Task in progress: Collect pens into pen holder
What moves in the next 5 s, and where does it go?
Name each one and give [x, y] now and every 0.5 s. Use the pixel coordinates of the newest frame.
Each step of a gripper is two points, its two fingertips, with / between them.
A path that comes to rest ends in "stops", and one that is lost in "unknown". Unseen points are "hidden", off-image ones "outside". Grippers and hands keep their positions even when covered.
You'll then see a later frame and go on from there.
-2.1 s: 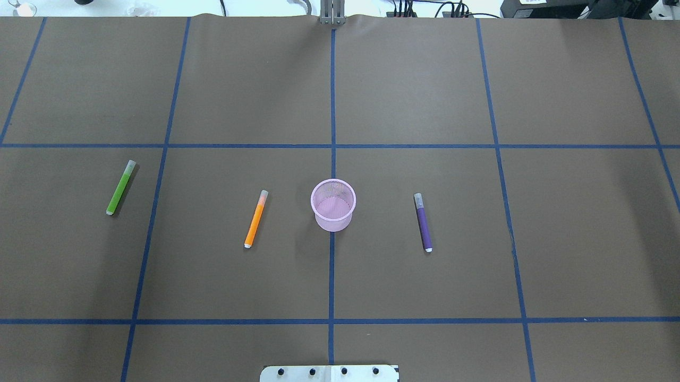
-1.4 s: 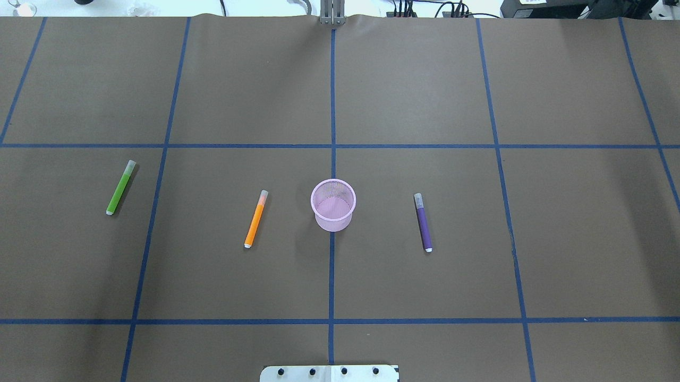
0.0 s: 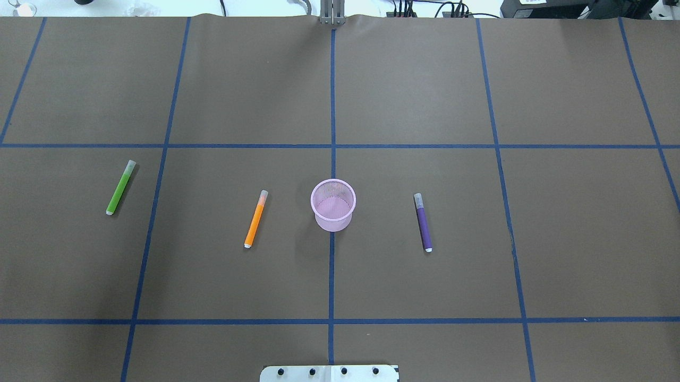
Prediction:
yellow highlighter pen: hidden hidden hidden hidden hidden hidden hidden hidden [639, 108] [557, 119] [442, 135]
robot's right gripper: outside outside outside outside outside outside outside outside [665, 101]/[671, 100] [556, 90]/[562, 89] [423, 109]/[430, 108]

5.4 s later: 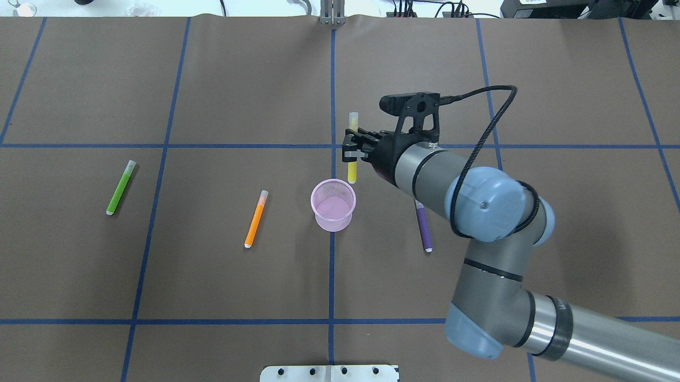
yellow highlighter pen: [353, 147] [331, 168] [334, 194] [336, 199] stops
green highlighter pen: [121, 188] [121, 188] [121, 188] [121, 188] [121, 188] [121, 188] [121, 188] [121, 188] [132, 180] [146, 169] [160, 159]
robot's left gripper: outside outside outside outside/[15, 127] [46, 139]/[81, 153] [87, 151]/[121, 165] [107, 163]/[134, 175] [124, 173]/[139, 179] [129, 173]/[140, 178] [134, 173]/[140, 176] [167, 148]/[172, 151]
robot's right gripper: [350, 133]/[358, 132] [324, 153]/[332, 152] [311, 164]/[338, 161] [316, 140]/[359, 138] [376, 94]/[417, 95] [478, 64]/[515, 61] [537, 66]/[573, 59] [553, 70]/[588, 61] stops

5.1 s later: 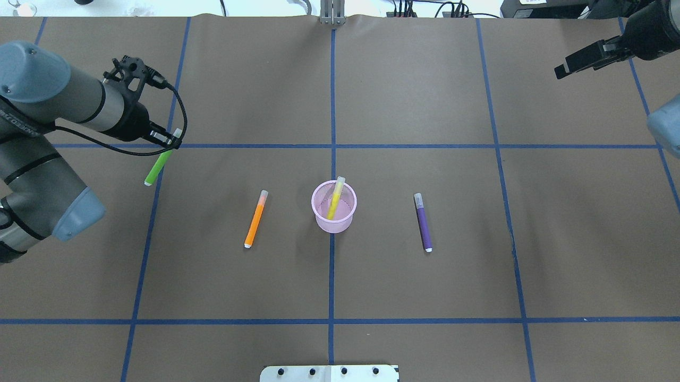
green highlighter pen: [164, 157] [233, 135] [293, 158] [317, 177] [331, 192] [337, 198] stops
robot's left gripper: [181, 138]/[186, 141] [245, 113]/[251, 117] [304, 139]/[310, 144] [333, 165]/[339, 170] [349, 165]/[355, 170] [329, 154]/[361, 177] [270, 141]/[306, 164] [136, 95]/[177, 117] [42, 68]/[87, 95] [32, 66]/[78, 95] [25, 69]/[71, 98]
robot's right gripper: [557, 74]/[592, 66] [561, 78]/[596, 70] [562, 80]/[597, 71] [562, 79]/[597, 70] [561, 78]/[595, 69] [560, 76]/[594, 68] [557, 78]/[593, 74] [526, 94]/[565, 94] [469, 136]/[508, 138] [427, 188]/[466, 185] [414, 216]/[451, 210]

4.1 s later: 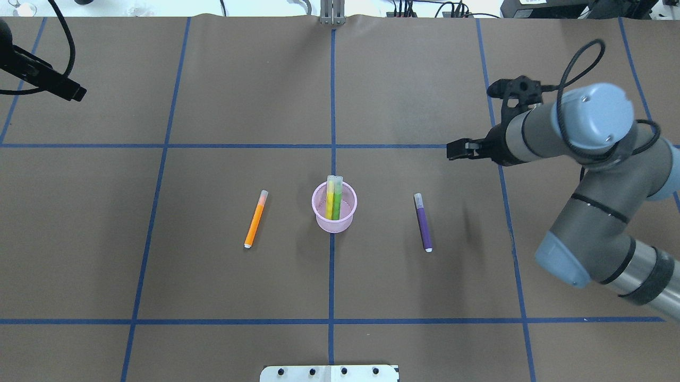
purple highlighter pen: [423, 223] [423, 223] [423, 223] [424, 223] [420, 209] [414, 188] [397, 173] [371, 165] [355, 169] [349, 183] [343, 197]
robot's left gripper: [36, 68]/[81, 95] [30, 67]/[76, 95] [23, 70]/[69, 99] [19, 74]/[65, 103] [17, 76]/[64, 104] [19, 78]/[65, 106] [25, 82]/[71, 108] [33, 82]/[78, 108] [34, 83]/[79, 108] [35, 83]/[79, 108] [61, 98]/[102, 123]
robot's right gripper: [453, 154]/[492, 154] [422, 200]/[460, 195] [410, 218]/[445, 212] [415, 218]/[429, 215] [417, 215]/[425, 214] [408, 192]/[416, 191] [391, 145]/[399, 146] [362, 141]/[370, 144] [352, 158]/[360, 160] [335, 159]/[358, 165] [331, 150]/[374, 162]

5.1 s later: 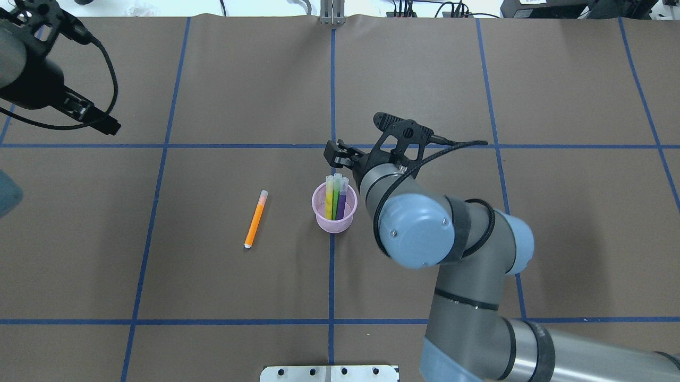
orange highlighter pen: [256, 220] [256, 220] [256, 220] [256, 220] [256, 220] [256, 220] [256, 220] [256, 220] [258, 218] [282, 195] [312, 170]
robot's left gripper: [79, 106]/[119, 130] [154, 145]/[191, 161] [205, 170]/[241, 181] [231, 190]/[266, 200] [249, 194]/[271, 201] [250, 196]/[268, 201] [255, 200]/[269, 205] [256, 205]/[270, 209] [262, 205]/[268, 207] [285, 179]/[292, 182] [322, 147]/[329, 150]
robot's right gripper: [340, 145]/[382, 158] [399, 117]/[443, 127] [480, 96]/[524, 100] [542, 93]/[585, 93] [560, 94]/[602, 93] stops

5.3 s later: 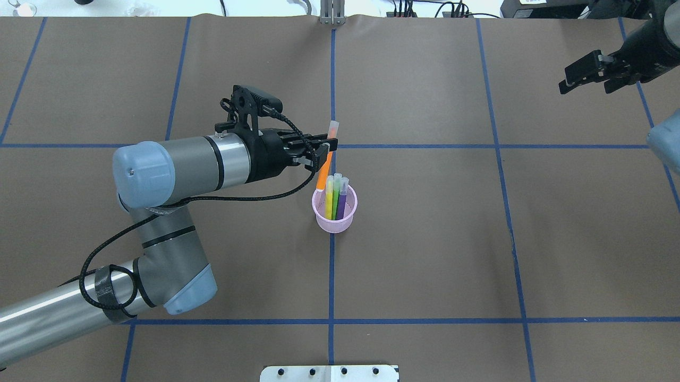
orange highlighter pen: [327, 157] [334, 170] [336, 186] [337, 202] stops
robot's left gripper: [331, 140]/[337, 143] [338, 153]/[343, 157] [336, 156]/[350, 164] [331, 153]/[350, 164] [256, 140]/[288, 154] [124, 112]/[158, 132] outside/[2, 113] outside outside outside outside
robot's right gripper: [561, 90]/[604, 89] [561, 89]/[604, 88] [562, 88]/[604, 87] [567, 85]/[610, 84] [601, 78]/[644, 75] outside outside outside stops

